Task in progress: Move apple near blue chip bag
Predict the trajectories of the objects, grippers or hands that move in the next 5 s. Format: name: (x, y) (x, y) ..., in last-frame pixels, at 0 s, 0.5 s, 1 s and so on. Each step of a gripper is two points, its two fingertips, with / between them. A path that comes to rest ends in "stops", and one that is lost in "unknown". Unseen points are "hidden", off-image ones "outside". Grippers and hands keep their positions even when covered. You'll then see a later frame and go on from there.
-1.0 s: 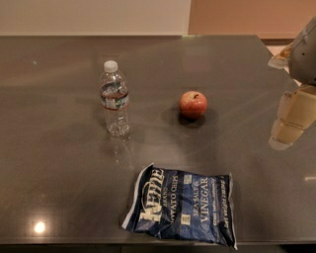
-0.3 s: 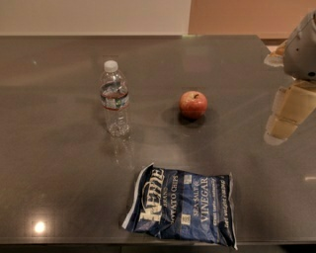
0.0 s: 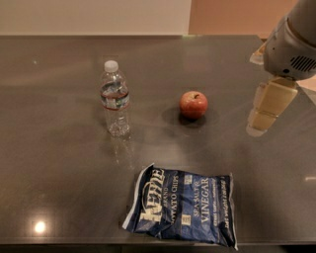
red apple: (193, 105) (193, 105) (193, 105) (193, 105) (193, 105) (193, 105) (193, 106) (194, 107) (198, 111) (199, 122) (198, 134)
robot gripper: (254, 132)/(253, 60) (231, 124)/(235, 60) (215, 119)/(223, 63) (204, 120)/(214, 71) (196, 124)/(204, 79) (190, 124)/(197, 86) (189, 121)/(194, 92) (191, 119)/(194, 97) (197, 123)/(197, 99) (198, 136)/(197, 110) (196, 149)/(196, 120)

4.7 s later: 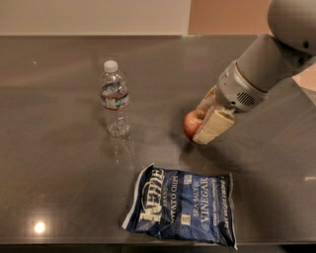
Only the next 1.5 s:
red apple: (199, 126) (197, 138) (195, 145) (194, 145)
robot gripper: (198, 141)/(197, 113) (195, 153)/(195, 124) (194, 161)/(193, 131) (193, 161)/(192, 131)

